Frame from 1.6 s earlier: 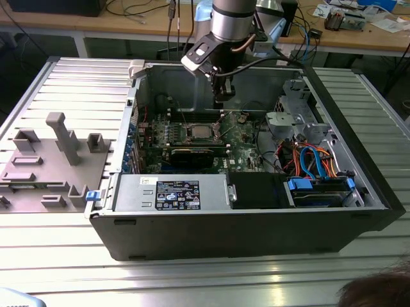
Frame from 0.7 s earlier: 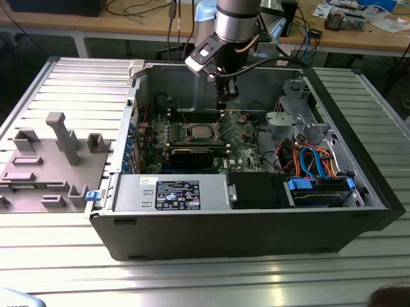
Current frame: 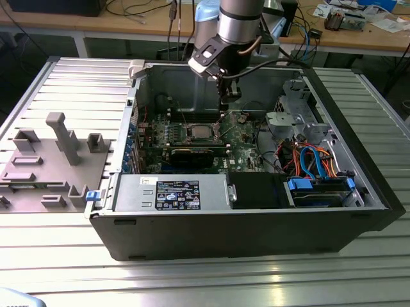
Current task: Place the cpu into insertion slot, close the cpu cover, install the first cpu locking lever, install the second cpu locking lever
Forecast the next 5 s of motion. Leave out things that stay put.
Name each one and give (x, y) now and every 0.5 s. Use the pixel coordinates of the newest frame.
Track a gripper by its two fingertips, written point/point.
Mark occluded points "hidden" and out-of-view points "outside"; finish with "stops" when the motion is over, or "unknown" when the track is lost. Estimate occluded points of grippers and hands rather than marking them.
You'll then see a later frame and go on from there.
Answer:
gripper: (222, 110)/(222, 109) (226, 111)/(226, 110) (232, 112)/(232, 112) (238, 113)/(238, 113) (241, 116)/(241, 115) (240, 118)/(240, 118) (239, 118)/(239, 118) stops

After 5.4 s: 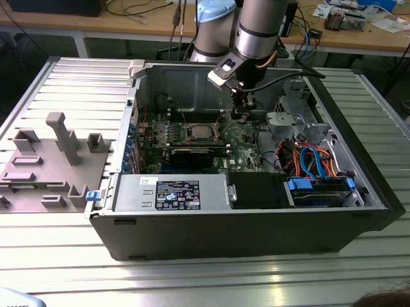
gripper: (235, 118)/(235, 118) (234, 118)/(234, 118) (233, 118)/(233, 118) (232, 118)/(232, 118) (231, 118)/(231, 118) (231, 118)/(231, 118) (230, 118)/(230, 118) (229, 118)/(229, 118) (228, 118)/(228, 118) (227, 118)/(227, 118) (225, 118)/(225, 118)

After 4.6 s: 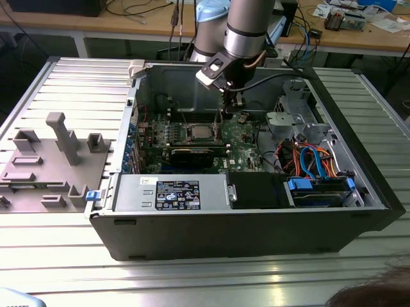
metal CPU socket cover: (218, 122) (217, 122) (213, 123) (206, 128) (202, 132) stops
gripper: (226, 118)/(226, 118) (225, 118)/(225, 118) (224, 118)/(224, 118) (223, 118)/(223, 118) (222, 118)/(222, 118) (221, 118)/(220, 118) stops

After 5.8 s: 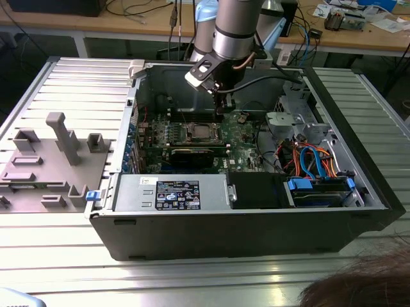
gripper: (217, 119)/(217, 119) (217, 119)/(217, 119) (217, 119)/(217, 119) (216, 119)/(216, 119) (215, 119)/(215, 119) (215, 119)/(215, 119) (215, 120)/(215, 119) (213, 120)/(213, 120) (209, 120)/(209, 120) (206, 120)/(206, 120) (204, 120)/(204, 120)

